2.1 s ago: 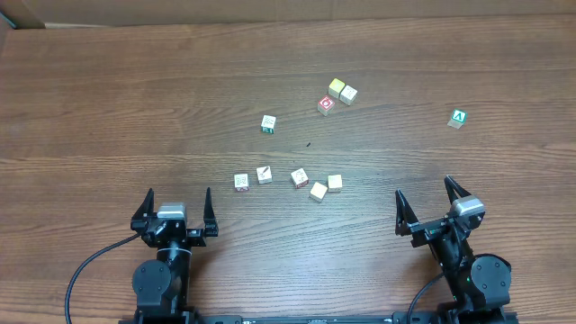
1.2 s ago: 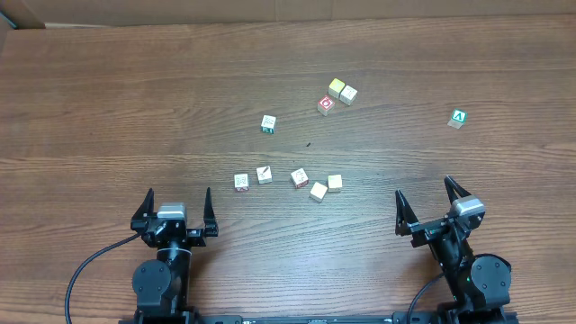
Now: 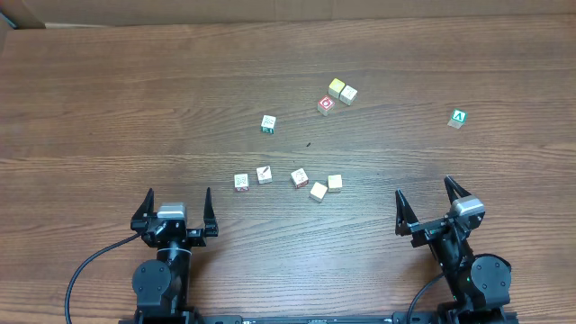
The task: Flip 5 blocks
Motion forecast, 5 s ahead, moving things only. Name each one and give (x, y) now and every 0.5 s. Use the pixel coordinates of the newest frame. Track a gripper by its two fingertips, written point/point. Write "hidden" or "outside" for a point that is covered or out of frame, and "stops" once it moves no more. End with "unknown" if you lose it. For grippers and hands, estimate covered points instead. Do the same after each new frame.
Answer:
robot's left gripper: (149, 192)/(198, 190) (149, 192)/(198, 190) (159, 189)/(208, 191) (169, 179)/(216, 183) (199, 155)/(243, 160) (216, 170)/(258, 175) (219, 168)/(260, 169) stops
robot's right gripper: (399, 190)/(444, 178) (399, 190)/(444, 178) (397, 191)/(443, 177) (382, 178)/(421, 161) (352, 164)/(381, 167) (350, 170)/(381, 179) (347, 161)/(385, 168) (332, 181)/(362, 185) (328, 177)/(352, 180) (329, 177)/(351, 180) (323, 178)/(343, 181)

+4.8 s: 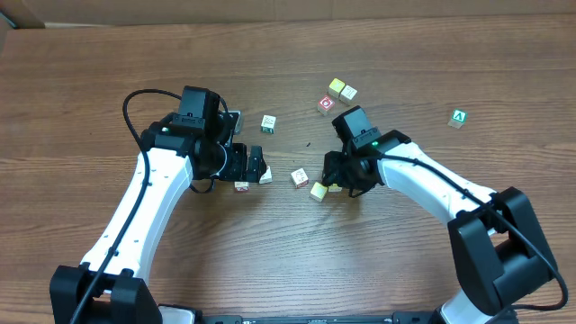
cream block with yellow face: (335, 183) (335, 183) (335, 185) (356, 188) (363, 243) stops
robot's left gripper: (219, 169)/(260, 168) (219, 169)/(260, 168) (219, 168)/(260, 168) (219, 168)/(260, 167) (219, 168)/(260, 168) (219, 168)/(260, 168) (219, 168)/(260, 168) (220, 167)/(260, 167) (282, 174)/(304, 187) (310, 190)/(329, 207) (316, 187)/(327, 197)
robot's right gripper: (324, 176)/(345, 179) (327, 182)/(340, 185) (331, 183)/(342, 185) (350, 187)/(362, 189) (358, 240)/(369, 242) (350, 244)/(365, 248) (337, 227)/(378, 236) (317, 189)/(357, 196) (374, 156)/(410, 178) stops

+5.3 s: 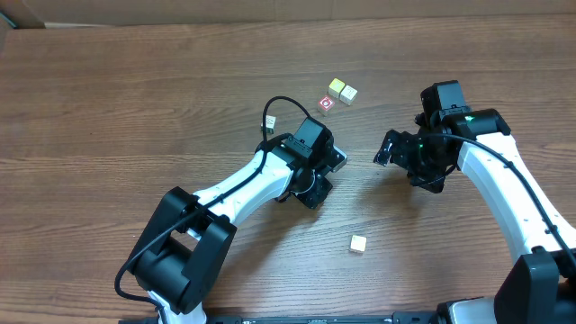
robot's left gripper: (317, 191)/(323, 196) (313, 198)/(318, 200) (329, 214)/(333, 216) (332, 236)/(335, 237) (334, 240)/(337, 240) (337, 242)/(343, 243) (338, 237)/(346, 240) (337, 236)/(348, 239) (336, 236)/(344, 238) stops

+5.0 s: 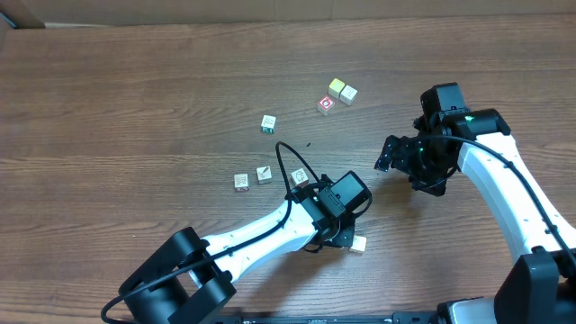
white block with red markings: (300, 178) (300, 178) (300, 178) (300, 178) (300, 178) (300, 178) (300, 178) (300, 178) (301, 179) (306, 203) (311, 227)
robot's left gripper: (337, 236)/(341, 236) (340, 235)/(343, 235) (341, 235)/(344, 236) (341, 235)/(347, 235) (343, 236)/(348, 236) (328, 222)/(342, 223) (281, 169)/(299, 166) (296, 180)/(315, 178) (302, 179)/(309, 178) (298, 198)/(305, 198) (309, 228)/(315, 229)

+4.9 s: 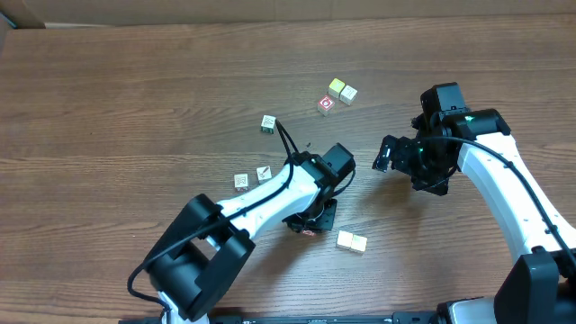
white block with red markings: (311, 227) hidden hidden hidden (311, 223) (315, 225) (318, 226) (321, 228) (323, 231) stops
robot's left gripper: (309, 228)/(315, 229) (320, 229)/(326, 230) (318, 230)/(332, 233) (311, 212)/(328, 215) (300, 211)/(304, 212) (303, 217)/(303, 217) (309, 220)/(310, 220) (314, 221)/(315, 221) (316, 229)/(316, 229) (305, 236)/(306, 236) (310, 236)/(310, 236)

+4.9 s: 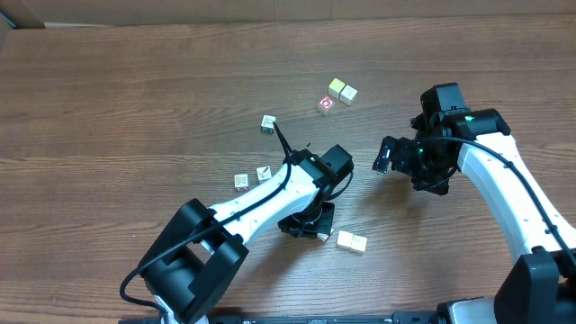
robot's left gripper: (308, 237)/(309, 237) (315, 235)/(315, 235) (313, 234)/(313, 234) (304, 219)/(305, 219) (313, 216)/(313, 216) (321, 224)/(321, 225) (319, 229)/(320, 229) (321, 231)/(322, 232) (322, 233)/(322, 233) (316, 227)/(317, 227) (274, 183)/(315, 186)

